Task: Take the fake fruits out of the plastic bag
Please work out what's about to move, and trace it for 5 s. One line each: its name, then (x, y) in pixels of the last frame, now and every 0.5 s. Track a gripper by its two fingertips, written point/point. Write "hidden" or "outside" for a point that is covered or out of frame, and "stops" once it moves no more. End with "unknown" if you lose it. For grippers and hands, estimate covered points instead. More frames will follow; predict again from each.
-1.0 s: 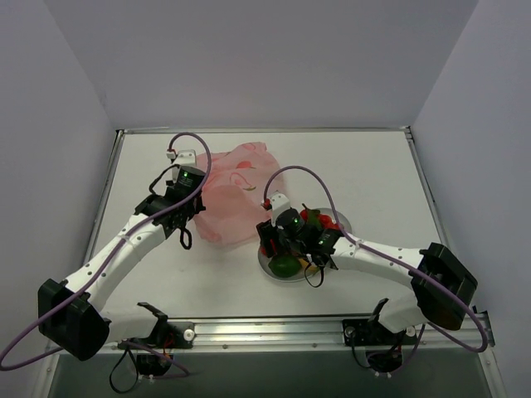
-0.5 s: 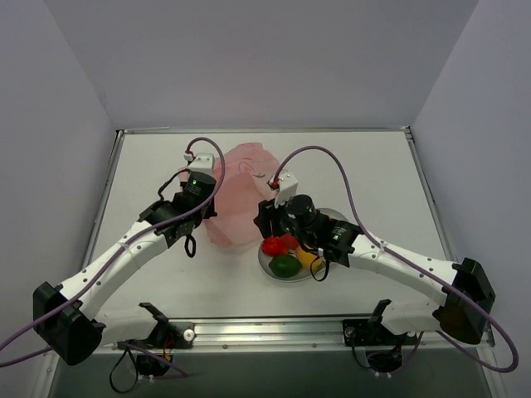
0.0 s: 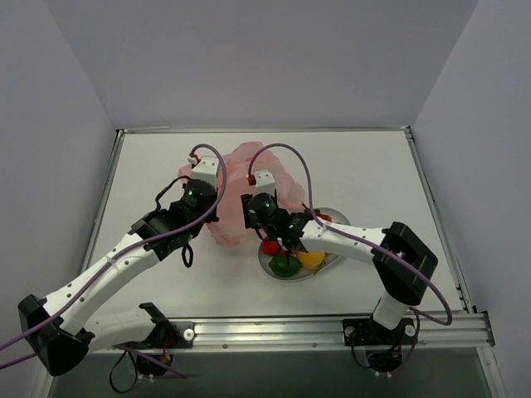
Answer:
pink plastic bag: (242, 192) (241, 189) (244, 191) (242, 192) (245, 194) (250, 186) (259, 180) (266, 175) stops
light green starfruit: hidden hidden hidden hidden hidden hidden hidden (288, 218) (290, 232) (293, 247) (293, 248)
robot's left gripper: (214, 200)/(214, 200) (218, 198)/(218, 198) (231, 206)/(231, 206) (235, 211)/(235, 211) (239, 218)/(239, 218) (247, 204)/(247, 204) (214, 182)/(235, 183) (202, 179)/(230, 179) (195, 175)/(224, 174) stops
robot's right gripper: (247, 212)/(258, 209) (251, 184)/(271, 183) (257, 181)/(278, 180) (260, 185)/(274, 184) (258, 183)/(269, 182) (251, 188)/(263, 186) (267, 199)/(280, 196) (281, 225)/(294, 221) (286, 245)/(299, 241) (286, 251)/(298, 246) (284, 251)/(301, 245)

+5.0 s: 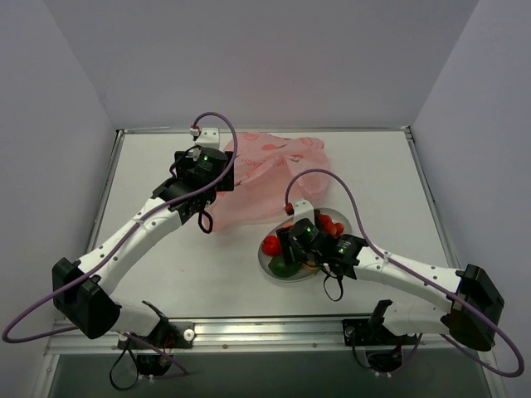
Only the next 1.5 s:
robot's left gripper: (195, 174)/(225, 173) (192, 172)/(223, 171) (178, 187)/(208, 188) (167, 204)/(197, 204)
robot's right gripper: (284, 251)/(301, 245) (282, 246)/(302, 238) (300, 207)/(331, 203) (325, 206)/(358, 207)

